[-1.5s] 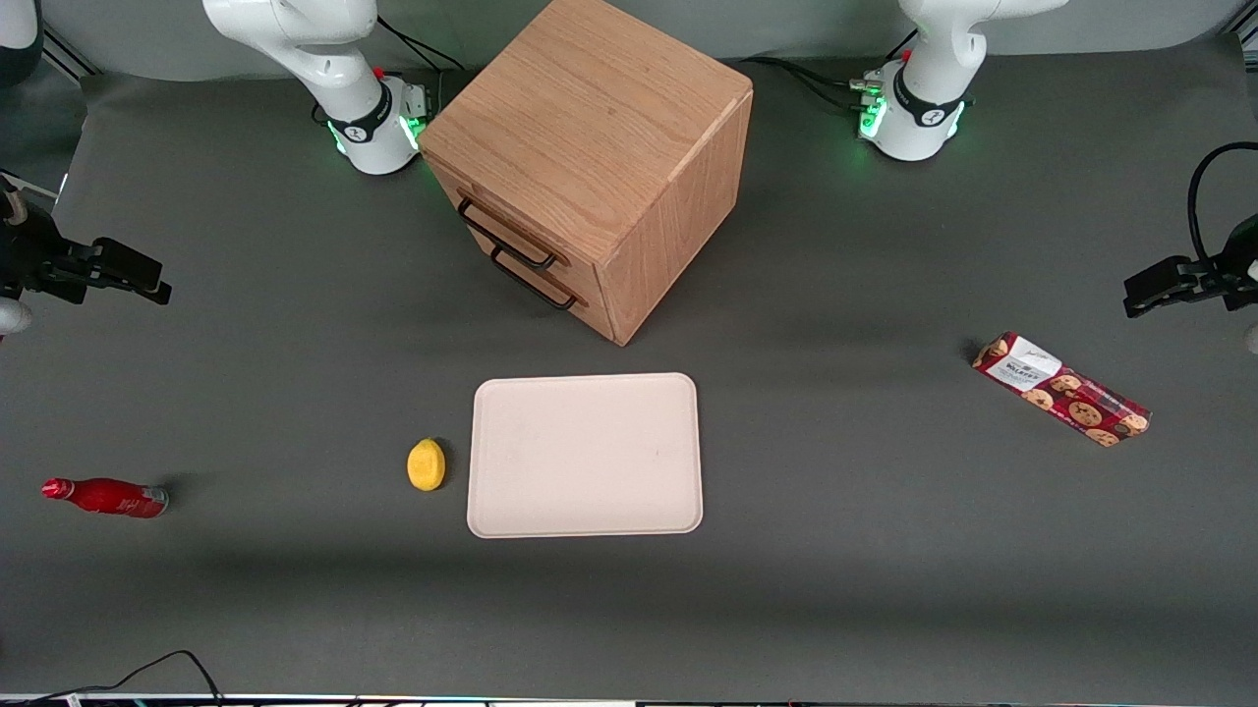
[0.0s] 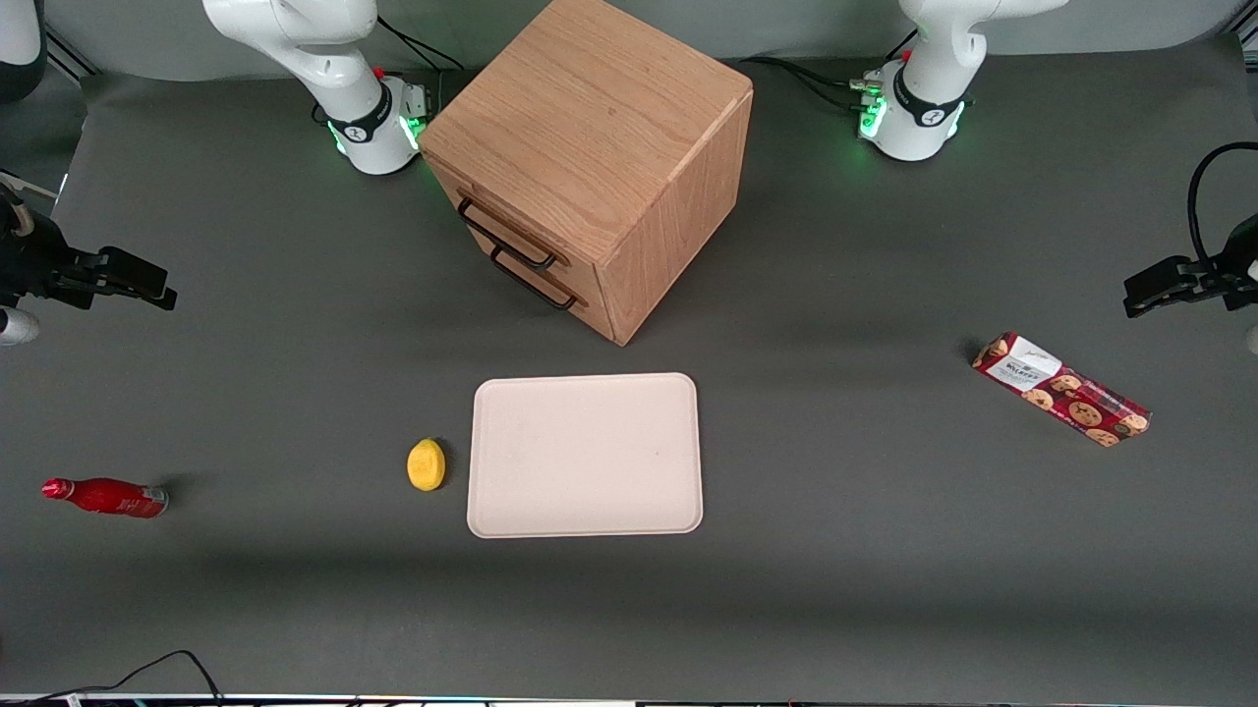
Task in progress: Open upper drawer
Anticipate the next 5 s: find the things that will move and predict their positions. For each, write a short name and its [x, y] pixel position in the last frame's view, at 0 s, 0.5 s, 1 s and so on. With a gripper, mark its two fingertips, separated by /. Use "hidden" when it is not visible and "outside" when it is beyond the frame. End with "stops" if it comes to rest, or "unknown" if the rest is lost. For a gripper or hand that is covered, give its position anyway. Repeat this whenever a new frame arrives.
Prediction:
gripper: [96, 303]/[172, 303] [161, 302]/[239, 293] [307, 288]/[380, 260] [399, 273]/[463, 236] [439, 283]/[496, 247] [435, 297]/[487, 259] [448, 295]/[498, 257] [455, 292]/[504, 255] [463, 273]/[511, 237] stops

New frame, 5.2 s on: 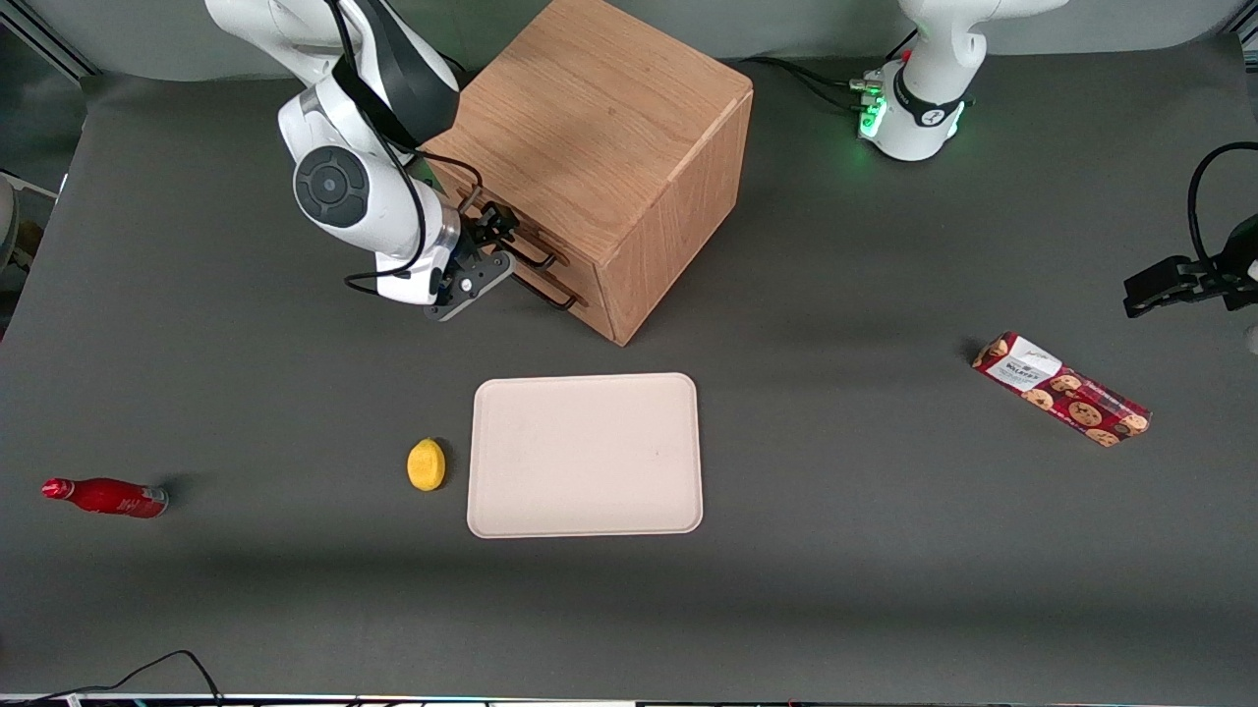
wooden upper drawer with black handle: [572, 171] [572, 171] [571, 172] [567, 177] [557, 188] [538, 208] [514, 232] [495, 253] [483, 268] [474, 277] [470, 280]
gripper: [462, 272]/[509, 238] [463, 274]/[510, 240] [465, 278]/[511, 243] [464, 285]/[510, 251] [451, 300]/[498, 267] [433, 321]/[481, 288] [403, 352]/[452, 321] [378, 378]/[428, 349] [364, 392]/[414, 363] [354, 404]/[404, 375] [351, 406]/[402, 377]

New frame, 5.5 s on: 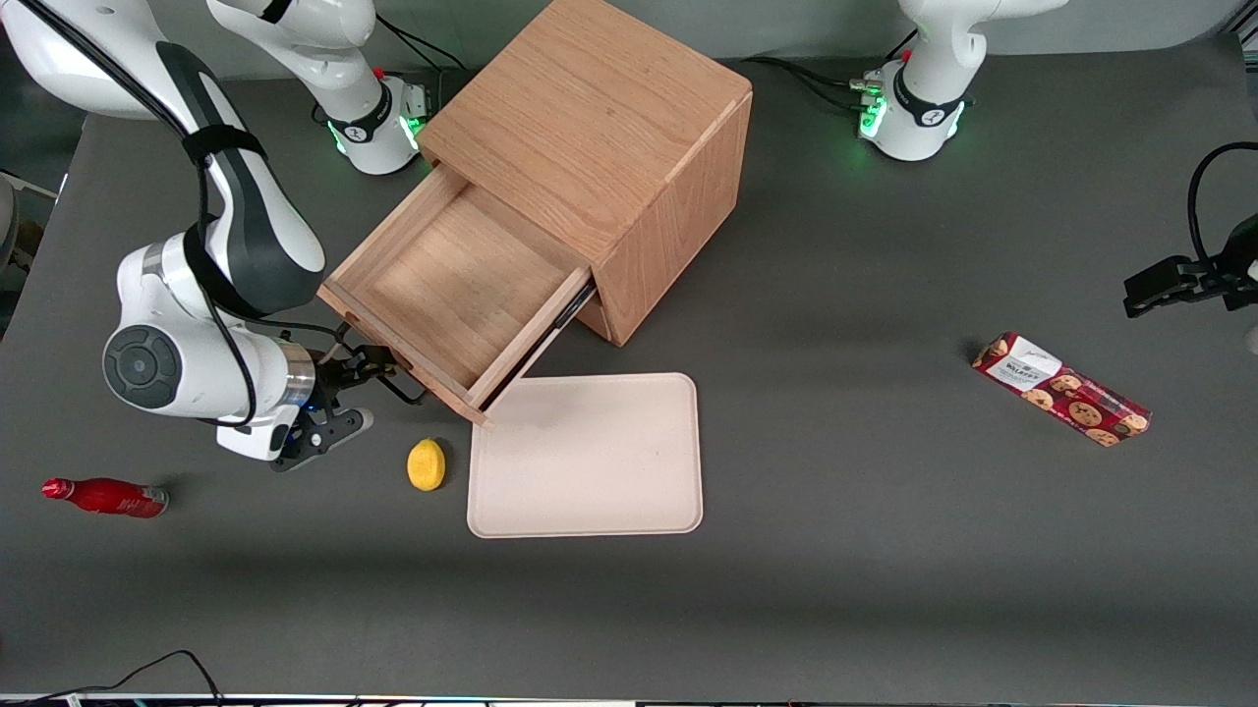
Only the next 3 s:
gripper: [337, 401]/[389, 371] [331, 400]/[384, 371] [310, 382]/[368, 351] [170, 325]/[243, 301] [53, 260]/[138, 251] [39, 231]/[121, 228] [54, 249]/[133, 244]

